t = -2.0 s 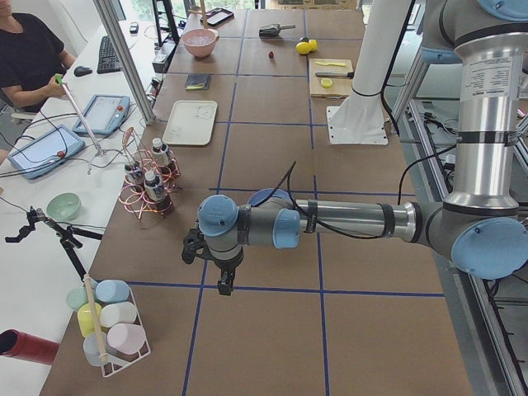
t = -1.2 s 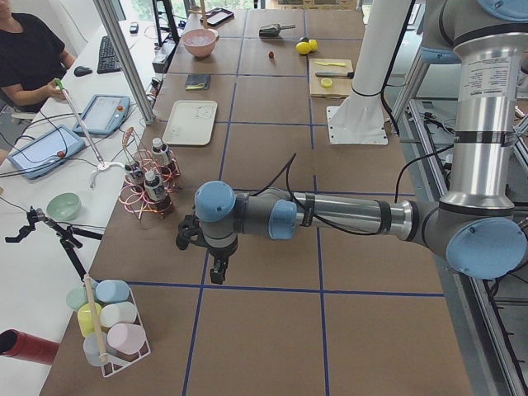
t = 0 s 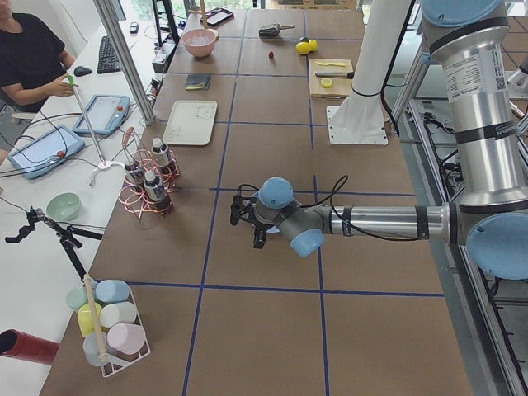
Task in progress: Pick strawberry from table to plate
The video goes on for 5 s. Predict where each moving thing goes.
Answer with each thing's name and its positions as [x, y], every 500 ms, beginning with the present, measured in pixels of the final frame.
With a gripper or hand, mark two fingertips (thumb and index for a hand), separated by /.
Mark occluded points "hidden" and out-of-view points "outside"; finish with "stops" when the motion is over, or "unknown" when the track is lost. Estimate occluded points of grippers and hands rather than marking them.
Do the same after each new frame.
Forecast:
blue plate: [270, 210] [270, 210] [270, 210] [270, 210] [270, 210] [271, 209] [271, 192] [266, 163] [261, 134] [261, 120] [266, 119]
reacher stick with green handle: [87, 125] [85, 123] [83, 122] [83, 121] [83, 121] [88, 117] [97, 109] [97, 109] [97, 110] [95, 111] [93, 112]
robot's left gripper: [259, 242]/[262, 219] [267, 242]/[268, 220] [271, 240]/[271, 222] [271, 237]/[272, 228] [272, 236]/[272, 230] [274, 230]/[274, 229] [262, 203]/[262, 201] [243, 159]/[243, 158] [264, 134]/[263, 133] [277, 132]/[276, 131] [275, 131]/[273, 128]
robot's right gripper: [255, 6]/[254, 1] [254, 6]/[254, 0] [254, 6]/[253, 0] [254, 5]/outside [253, 5]/outside [253, 5]/outside [251, 3]/outside [251, 4]/outside [249, 9]/[249, 4] [248, 14]/[249, 10] [250, 20]/[251, 16]

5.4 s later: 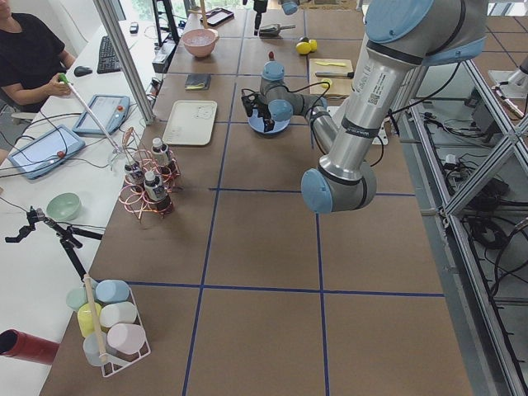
red strawberry: [271, 54] [271, 54] [271, 54] [271, 54] [271, 54] [271, 54] [270, 54] [268, 62] [265, 73] [262, 83] [264, 96]
person's hand: [63, 75]/[70, 85] [62, 75]/[69, 85] [61, 74]/[69, 85] [59, 75]/[68, 85] [59, 76]/[67, 86] [59, 76]/[67, 86] [59, 76]/[67, 86] [56, 75]/[65, 85] [52, 74]/[63, 85] stops
robot's left gripper: [264, 132]/[259, 118] [246, 130]/[242, 113] [243, 130]/[238, 113] [244, 133]/[239, 116] [244, 134]/[239, 117] [244, 134]/[240, 117] [244, 133]/[239, 116] [236, 139]/[233, 121] [221, 167]/[224, 149] [205, 207]/[214, 187] [198, 228]/[211, 208]
robot's right gripper: [256, 37]/[257, 31] [267, 52]/[267, 45] [272, 56]/[271, 49] [271, 57]/[270, 52] [270, 57]/[269, 52] [270, 57]/[269, 52] [268, 54]/[267, 52] [260, 51]/[260, 48] [253, 58]/[253, 55] [260, 84]/[261, 80] [266, 109]/[266, 105]

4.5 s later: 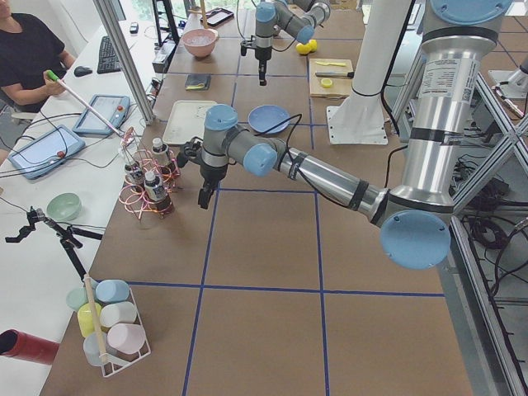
red strawberry: [262, 83] [264, 97] [266, 111] [267, 120] stops
robot's left gripper: [204, 208]/[214, 189] [198, 228]/[211, 208] [198, 230]/[211, 210] [198, 232]/[211, 212] [198, 233]/[211, 212] [198, 233]/[210, 212] [196, 234]/[209, 213] [197, 234]/[209, 213] [198, 243]/[211, 221] [207, 282]/[220, 255] [227, 302]/[238, 272]
robot's right gripper: [261, 85]/[261, 81] [266, 110]/[266, 106] [265, 120]/[265, 116] [265, 121]/[265, 117] [265, 121]/[265, 116] [264, 123]/[264, 112] [255, 106]/[256, 95] [253, 61]/[252, 50] [252, 28]/[249, 18] [256, 7]/outside [258, 2]/outside

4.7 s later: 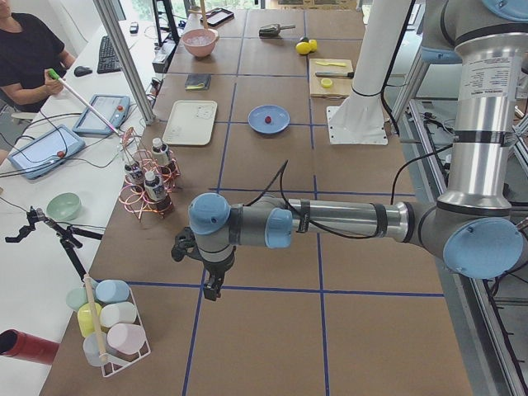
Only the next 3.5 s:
robot's left gripper: [216, 294]/[228, 265] [230, 303]/[240, 274] stops

